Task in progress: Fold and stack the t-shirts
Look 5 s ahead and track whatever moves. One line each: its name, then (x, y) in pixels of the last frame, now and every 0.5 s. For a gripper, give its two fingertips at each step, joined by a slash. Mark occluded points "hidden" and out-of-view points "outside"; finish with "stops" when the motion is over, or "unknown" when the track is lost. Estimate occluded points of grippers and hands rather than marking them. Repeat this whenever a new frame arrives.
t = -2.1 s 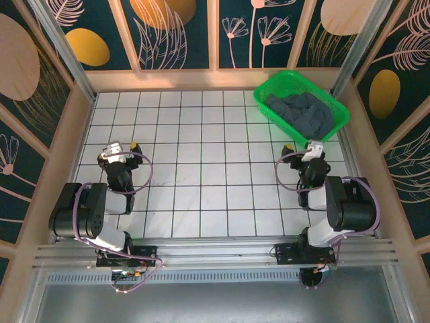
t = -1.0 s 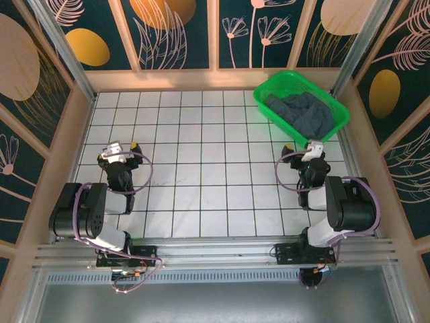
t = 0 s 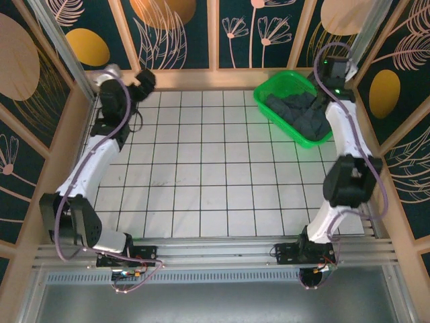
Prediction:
dark gray t-shirt: (304, 114) (304, 114) (295, 97) (286, 79) (210, 144) (198, 161) (198, 161) (197, 162) (189, 166) (181, 172) (180, 173)
robot's left gripper: (131, 86)/(147, 72) (196, 116)/(209, 112) (190, 115)/(203, 111) (164, 120)/(180, 113) (126, 125)/(144, 114) (147, 157)/(164, 147) (174, 180)/(188, 172) (204, 185)/(218, 186) (179, 191)/(179, 191) (173, 193)/(173, 193) (172, 196)/(172, 196)
robot's right gripper: (319, 75)/(332, 88) (300, 121)/(305, 125) (331, 55)/(331, 56) (281, 2)/(281, 2) (154, 103)/(160, 103) (218, 130)/(230, 134) (251, 166)/(263, 170) (257, 166)/(268, 170) (252, 170)/(264, 174) (211, 198)/(221, 196) (207, 215)/(216, 210)

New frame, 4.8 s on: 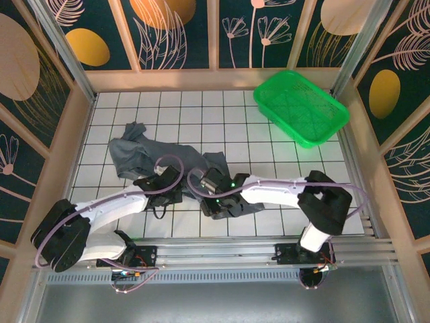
dark gray t-shirt: (180, 173) (180, 173) (180, 169) (181, 166) (185, 165) (188, 164) (190, 164) (191, 160) (198, 142) (201, 119) (172, 125)
robot's left gripper: (173, 194)/(173, 194) (175, 197)/(175, 197) (171, 196)/(171, 196) (150, 181)/(150, 181) (127, 172)/(127, 172) (134, 170)/(134, 170) (138, 170)/(138, 170) (143, 168)/(143, 168) (141, 120)/(141, 120) (98, 87)/(98, 87) (57, 55)/(57, 55)
robot's right gripper: (207, 210)/(216, 206) (206, 220)/(213, 215) (217, 178)/(217, 178) (249, 134)/(249, 134) (266, 126)/(266, 126) (265, 140)/(277, 145) (265, 174)/(277, 178) (268, 167)/(268, 167) (266, 111)/(266, 111) (284, 72)/(284, 73) (305, 51)/(305, 51)

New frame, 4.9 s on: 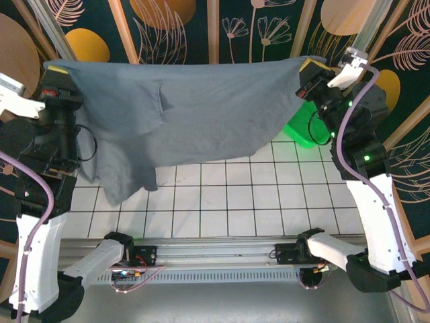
dark gray t-shirt: (171, 118) (172, 153) (173, 170) (179, 169) (186, 167) (186, 167) (186, 165) (186, 163) (186, 161) stops
robot's left gripper: (54, 66)/(54, 66) (95, 81)/(106, 67) (121, 144)/(131, 132) (136, 167)/(143, 157) (135, 163)/(144, 153) (133, 162)/(142, 154) (136, 146)/(136, 146) (136, 117)/(136, 117) (141, 81)/(143, 76) (138, 88)/(142, 78) (156, 110)/(160, 101)
robot's right gripper: (307, 61)/(307, 61) (246, 48)/(257, 53) (223, 131)/(233, 134) (226, 174)/(236, 178) (246, 162)/(256, 167) (246, 162)/(255, 166) (245, 161)/(255, 165) (245, 161)/(254, 165) stops

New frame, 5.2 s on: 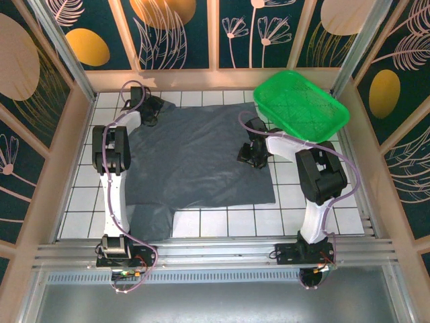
dark gray t-shirt: (186, 159) (187, 158) (191, 154) (188, 152) (188, 152) (188, 151) (187, 146) stops
robot's left gripper: (157, 113)/(161, 104) (161, 108)/(163, 103) (161, 99)/(163, 95) (151, 94)/(155, 82) (144, 154)/(151, 145) (139, 180)/(146, 170) (138, 154)/(144, 145) (127, 154)/(137, 144) (131, 218)/(136, 205) (131, 219)/(136, 207) (134, 212)/(134, 212)
robot's right gripper: (242, 161)/(252, 164) (242, 161)/(252, 164) (246, 150)/(256, 154) (248, 141)/(258, 145) (244, 136)/(254, 140) (224, 151)/(234, 153) (232, 143)/(242, 146) (230, 132)/(240, 135) (232, 147)/(243, 151) (234, 153)/(245, 157) (244, 160)/(255, 165)

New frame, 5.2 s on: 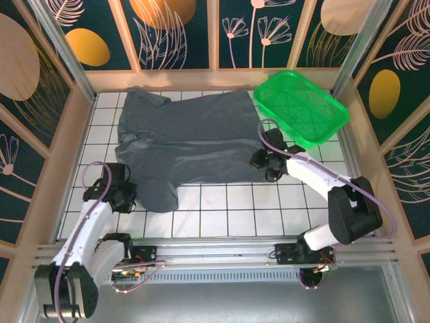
dark gray t-shirt: (187, 144) (187, 144) (187, 145) (187, 146) (186, 148) (186, 148) (186, 141) (186, 138) (185, 136) stops
robot's left gripper: (132, 196)/(132, 196) (128, 189)/(128, 189) (129, 191)/(129, 191) (126, 204)/(126, 204) (118, 213)/(118, 213) (124, 175)/(124, 175) (127, 144)/(127, 144) (121, 134)/(121, 134) (119, 132)/(119, 132) (118, 130)/(118, 130) (117, 130)/(124, 118)
robot's right gripper: (255, 163)/(265, 169) (268, 176)/(277, 183) (271, 180)/(275, 182) (271, 181)/(271, 181) (273, 191)/(273, 191) (268, 178)/(268, 178) (263, 158)/(264, 158) (265, 149)/(265, 149) (265, 143)/(265, 143) (264, 140)/(264, 141) (258, 132)/(268, 137)

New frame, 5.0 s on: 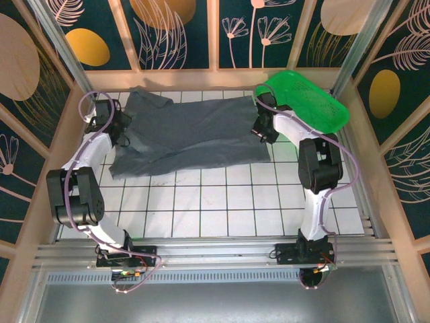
dark gray t-shirt: (184, 135) (184, 135) (188, 137) (188, 156) (188, 162) stops
robot's left gripper: (117, 130)/(123, 119) (128, 157)/(130, 153) (133, 160)/(134, 158) (128, 187)/(131, 183) (133, 183)/(137, 174) (148, 193)/(151, 184) (151, 184)/(151, 184) (162, 158)/(162, 158) (172, 158)/(172, 158) (175, 156)/(175, 156) (168, 156)/(179, 150)
robot's right gripper: (258, 133)/(268, 138) (259, 144)/(265, 147) (253, 151)/(257, 153) (257, 181)/(262, 183) (228, 160)/(239, 164) (210, 155)/(221, 159) (211, 157)/(222, 161) (212, 156)/(222, 160) (215, 152)/(225, 157) (216, 151)/(226, 156) (222, 156)/(232, 161)

